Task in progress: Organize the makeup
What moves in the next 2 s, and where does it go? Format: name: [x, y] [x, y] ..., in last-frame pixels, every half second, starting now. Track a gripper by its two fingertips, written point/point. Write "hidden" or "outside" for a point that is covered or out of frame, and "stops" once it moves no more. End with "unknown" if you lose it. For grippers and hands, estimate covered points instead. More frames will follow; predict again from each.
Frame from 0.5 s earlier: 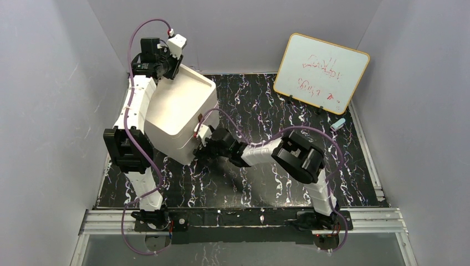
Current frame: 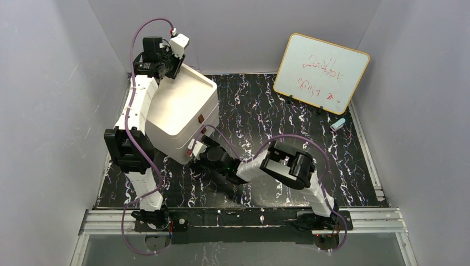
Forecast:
left gripper: [174, 78]/[181, 64] [180, 67]/[187, 47] [182, 45]/[191, 36] [179, 17]/[191, 32] [177, 13]/[192, 28]
right gripper: [192, 163]/[203, 139] [206, 159]/[223, 132] [220, 134]/[245, 109] [236, 84]/[275, 66] [250, 61]/[294, 46]

